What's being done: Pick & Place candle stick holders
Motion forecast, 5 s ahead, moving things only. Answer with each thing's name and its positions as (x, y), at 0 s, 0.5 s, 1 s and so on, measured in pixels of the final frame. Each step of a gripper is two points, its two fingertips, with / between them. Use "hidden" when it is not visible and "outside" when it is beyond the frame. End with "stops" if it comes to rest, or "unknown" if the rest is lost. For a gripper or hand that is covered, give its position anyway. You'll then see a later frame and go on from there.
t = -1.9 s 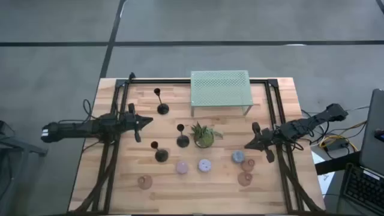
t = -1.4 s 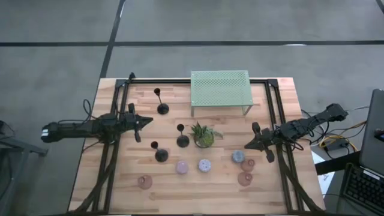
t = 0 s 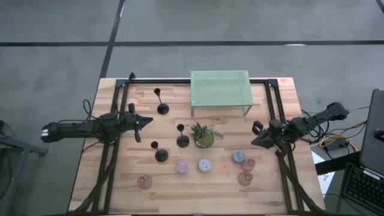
pink glass candlestick holder: (248, 165) (248, 165) (248, 165) hidden (248, 165) (248, 165) (248, 165) (247, 162) (247, 154) (244, 130) (239, 94)
robot's right gripper: (251, 144)/(251, 144) (252, 154)/(252, 154) (239, 155)/(239, 155) (248, 162)/(250, 155) (254, 159)/(256, 152) (252, 161)/(255, 154) (251, 161)/(253, 156) (252, 160)/(252, 159) (253, 155)/(254, 154) (249, 132)/(249, 131) (246, 93)/(247, 92)

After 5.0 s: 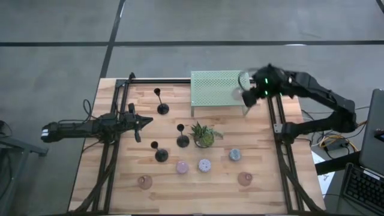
pink glass candlestick holder: (239, 94) (239, 78) (238, 73) (239, 74) stops
robot's right gripper: (246, 93)/(247, 92) (244, 75)/(245, 75) (242, 69)/(242, 69) (244, 70)/(244, 70) (243, 71)/(244, 71) (242, 70)/(247, 70) (246, 68)/(251, 67) (249, 84)/(253, 81) (247, 108)/(249, 103) (248, 130)/(250, 124) (252, 151)/(253, 145)

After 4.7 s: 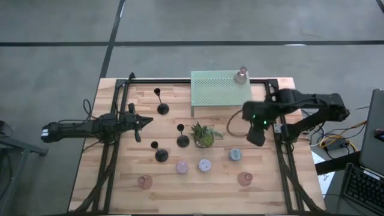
pink glass candlestick holder: (245, 179) (245, 179) (245, 179) (245, 179) (245, 179) (245, 179) (245, 179) (245, 178) (246, 171) (244, 147) (240, 114)
robot's right gripper: (251, 138)/(253, 132) (251, 159)/(253, 152) (251, 170)/(252, 164) (248, 174)/(249, 168) (250, 177)/(251, 171) (250, 175)/(250, 171) (249, 175)/(249, 172) (250, 175)/(250, 174) (251, 171)/(252, 170) (248, 148)/(249, 147) (246, 110)/(247, 110)

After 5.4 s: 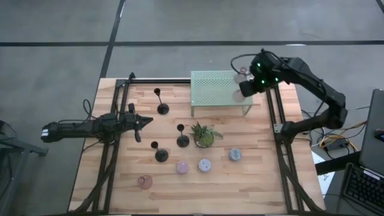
pink glass candlestick holder: (240, 95) (245, 88) (244, 88) stops
robot's right gripper: (245, 92)/(246, 92) (250, 86)/(251, 85) (249, 85)/(249, 85) (246, 85)/(247, 85) (247, 83)/(247, 83) (247, 82)/(248, 82) (247, 85)/(247, 85) (246, 84)/(247, 84) (245, 83)/(247, 83) stops

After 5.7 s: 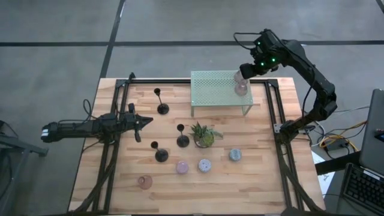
robot's right gripper: (246, 76)/(249, 75) (243, 80)/(246, 79) (236, 91)/(238, 89) (226, 101)/(227, 98) (220, 118)/(221, 114) (204, 130)/(204, 126) (201, 137)/(201, 133) (201, 139)/(201, 136) (201, 140)/(201, 136) (198, 137)/(198, 133) (193, 137)/(193, 132)

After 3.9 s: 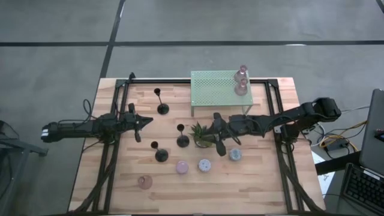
robot's right gripper: (201, 139)/(200, 135) (199, 137)/(199, 133) (195, 137)/(195, 134) (190, 137)/(191, 129) (185, 137)/(186, 129) (183, 134)/(185, 127) (183, 134)/(185, 127) (183, 135)/(185, 128) (180, 137)/(181, 130) (180, 134)/(181, 130) (180, 132)/(180, 131)

